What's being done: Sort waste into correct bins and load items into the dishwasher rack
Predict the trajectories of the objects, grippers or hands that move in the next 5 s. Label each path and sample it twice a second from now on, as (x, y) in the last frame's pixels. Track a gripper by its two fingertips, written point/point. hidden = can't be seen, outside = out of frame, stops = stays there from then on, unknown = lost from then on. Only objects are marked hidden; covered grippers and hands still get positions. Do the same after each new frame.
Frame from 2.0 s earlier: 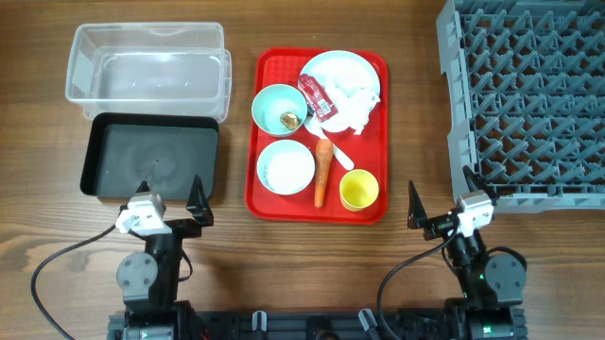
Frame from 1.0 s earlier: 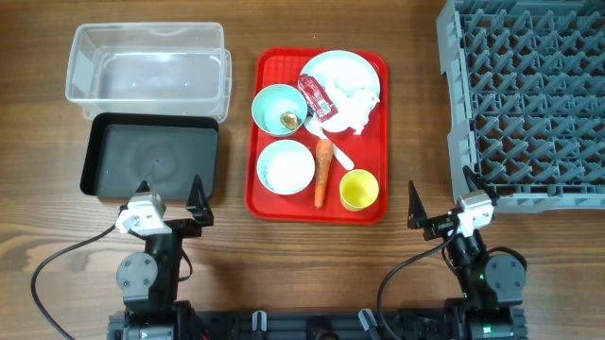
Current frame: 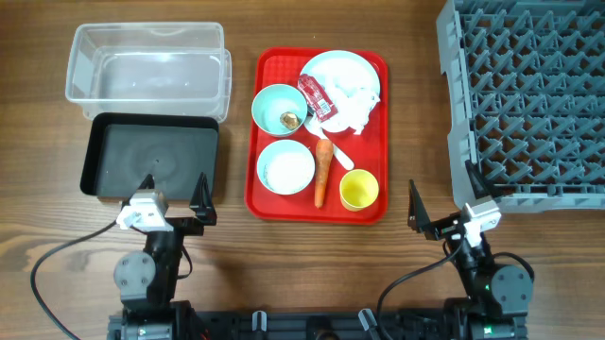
green bowl: (279, 110) (279, 110) (279, 110) (279, 110) (279, 110) (279, 110) hidden hidden hidden (199, 151) (167, 159)
brown food scrap: (289, 121) (289, 121) (289, 121) (289, 121) hidden hidden hidden hidden hidden (191, 161) (162, 166)
robot's left gripper: (153, 176)/(201, 174) (154, 125)/(207, 125) (208, 87)/(261, 92) (244, 97)/(289, 100) (289, 96)/(326, 102) (301, 102)/(319, 105) (307, 109)/(310, 110) (307, 101)/(307, 101) (294, 103)/(294, 103) (221, 133)/(221, 133) (175, 136)/(175, 136)
robot's right gripper: (411, 180)/(465, 162) (415, 150)/(473, 122) (390, 78)/(435, 56) (384, 74)/(423, 70) (390, 84)/(427, 84) (397, 85)/(426, 86) (399, 86)/(426, 87) (400, 86)/(426, 87) (400, 86)/(426, 87) (401, 89)/(428, 90) (401, 91)/(428, 92)

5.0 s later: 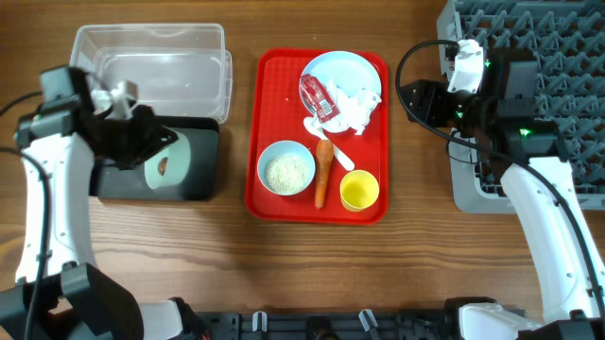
green bowl: (167, 159) (182, 151) (172, 139) (173, 131) (206, 121) (253, 106) (275, 102) (282, 112) stops
brown food scrap: (162, 166) hidden (151, 158) (143, 158) (137, 157) stops
robot's left gripper: (175, 136)/(175, 136) (183, 138)/(183, 138) (153, 125)/(153, 125) (150, 121)/(150, 121) (256, 85)/(256, 85) (301, 104)/(302, 104) (302, 106)/(303, 107) (280, 123)/(305, 131) (291, 158)/(318, 169) (299, 184)/(318, 193) (303, 185)/(304, 185)
robot's right gripper: (401, 91)/(428, 92) (403, 94)/(430, 96) (405, 95)/(433, 97) (405, 95)/(433, 97) (406, 95)/(433, 97) (406, 97)/(433, 99) (406, 97)/(433, 99) (402, 98)/(437, 101) stops

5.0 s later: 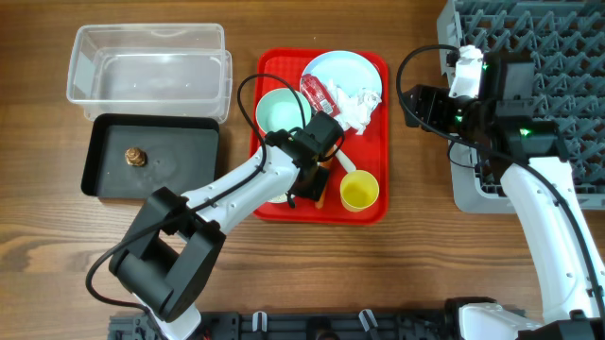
blue bowl: (283, 176) (271, 159) (201, 147) (170, 147) (177, 141) (176, 129) (176, 124) (183, 122) (239, 132) (279, 152) (279, 167)
white rice: (283, 182) hidden hidden (163, 160) stops
robot's left gripper: (303, 185)/(304, 185) (297, 168)/(297, 168) (227, 132)/(227, 132) (170, 137)/(170, 137) (173, 127)/(173, 127) (162, 114)/(162, 114) (162, 113)/(162, 113) (162, 113)/(162, 112) (246, 126)/(246, 126) (299, 158)/(299, 159) (296, 171)/(309, 177)

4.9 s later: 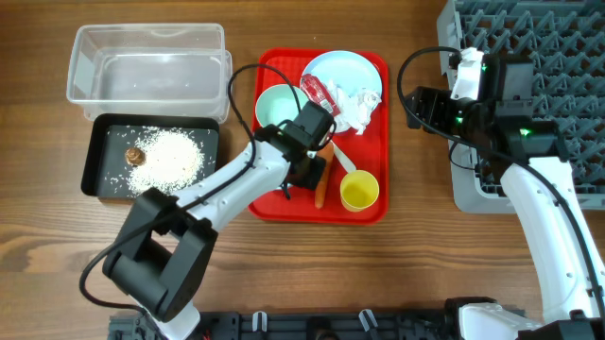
orange carrot: (322, 172) (322, 172) (322, 172) (323, 173) (323, 173) (322, 166) (319, 154) (290, 152) (245, 157) (199, 162) (182, 165)
robot's left gripper: (302, 173)/(303, 173) (299, 149)/(327, 161) (310, 148)/(335, 159) (313, 159)/(335, 169) (317, 164)/(333, 172) (322, 166)/(330, 170) (327, 151)/(335, 154) (276, 120)/(285, 121) (195, 135)/(203, 133) (168, 154)/(176, 151) (174, 167)/(182, 162)

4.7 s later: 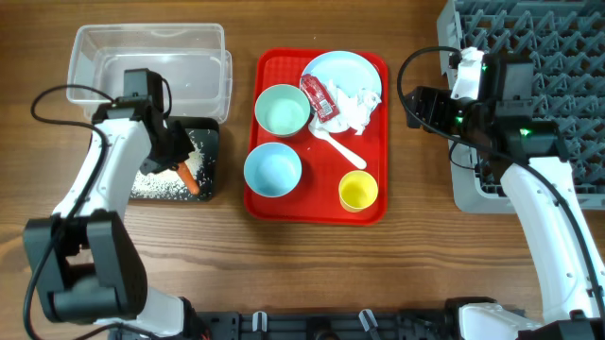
robot's left gripper: (172, 161)/(179, 158) (172, 166)/(184, 160) (167, 169)/(189, 157) (181, 126)/(218, 115) (270, 83)/(309, 84) (321, 76)/(359, 86) (323, 89)/(356, 100) (337, 100)/(349, 105) (346, 96)/(346, 96) (345, 52)/(362, 58) (335, 93)/(364, 110)
robot's right gripper: (405, 100)/(445, 104) (405, 100)/(446, 104) (405, 100)/(446, 104) (406, 100)/(446, 104) (431, 81)/(475, 94) (463, 80)/(507, 98) stops

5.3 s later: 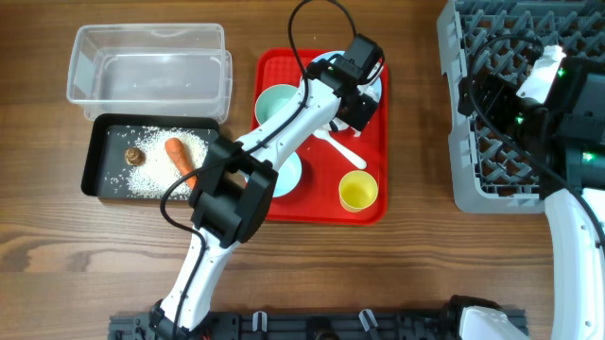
crumpled white napkin: (346, 113) (344, 112) hidden hidden hidden hidden hidden hidden hidden (192, 80) (197, 86)
red wrapper: hidden (317, 96) (311, 90) (314, 94) (316, 98) hidden hidden (327, 122) (323, 138) stops
robot's left gripper: (336, 97)/(364, 116) (343, 104)/(361, 119) (347, 107)/(358, 116) (354, 111)/(365, 122) (359, 116)/(359, 116) (365, 97)/(365, 97) (367, 89)/(367, 89) (344, 58)/(345, 58) (228, 32)/(228, 32) (182, 63)/(209, 61) (182, 59)/(225, 57)

